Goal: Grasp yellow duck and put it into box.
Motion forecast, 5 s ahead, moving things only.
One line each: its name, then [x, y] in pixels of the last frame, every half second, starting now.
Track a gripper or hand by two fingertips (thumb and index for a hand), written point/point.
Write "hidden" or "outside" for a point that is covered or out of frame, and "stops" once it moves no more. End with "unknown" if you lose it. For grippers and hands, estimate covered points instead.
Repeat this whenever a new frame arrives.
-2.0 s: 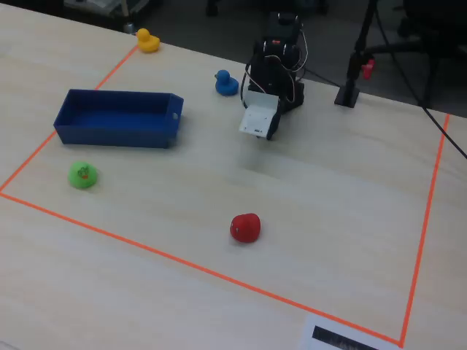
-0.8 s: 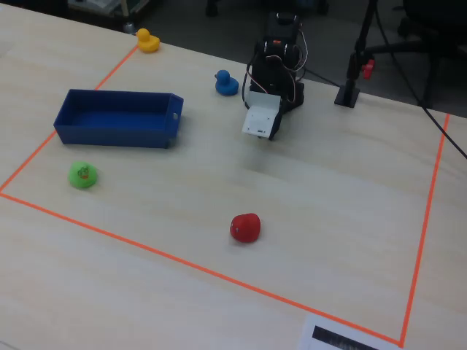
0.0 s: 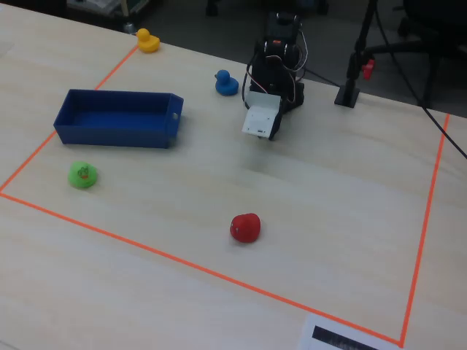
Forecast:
gripper: [262, 139]/[267, 140] [262, 139]/[267, 140] [262, 139]/[267, 140] [248, 112]/[255, 114] [222, 84]/[227, 86] [130, 36]/[129, 41] [128, 1]/[118, 7] outside/[136, 13] [162, 18]/[141, 38] [150, 26]/[130, 48] [145, 26]/[126, 49]

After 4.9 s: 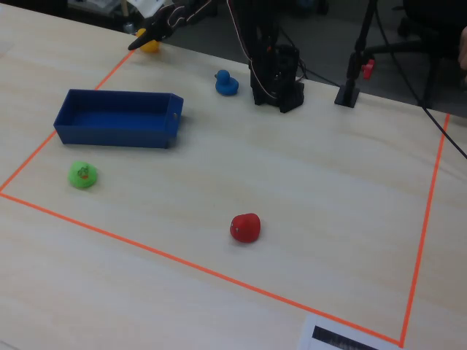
yellow rubber duck: [148, 42] [148, 42] [141, 43] [134, 44] [126, 46] [130, 84] [134, 122] [136, 124] [144, 126] stops
human hand: outside outside outside outside outside outside outside outside [58, 3]/[61, 19] [71, 4]/[76, 14] outside
gripper: [145, 25]/[125, 47] [146, 29]/[131, 52] [147, 36]/[145, 40] [127, 20]/[124, 21] [123, 48]/[121, 50] [144, 90]/[144, 93] [126, 97]/[124, 106] [127, 89]/[126, 91] [219, 91]/[219, 91] [252, 117]/[252, 117] [256, 133]/[256, 133]

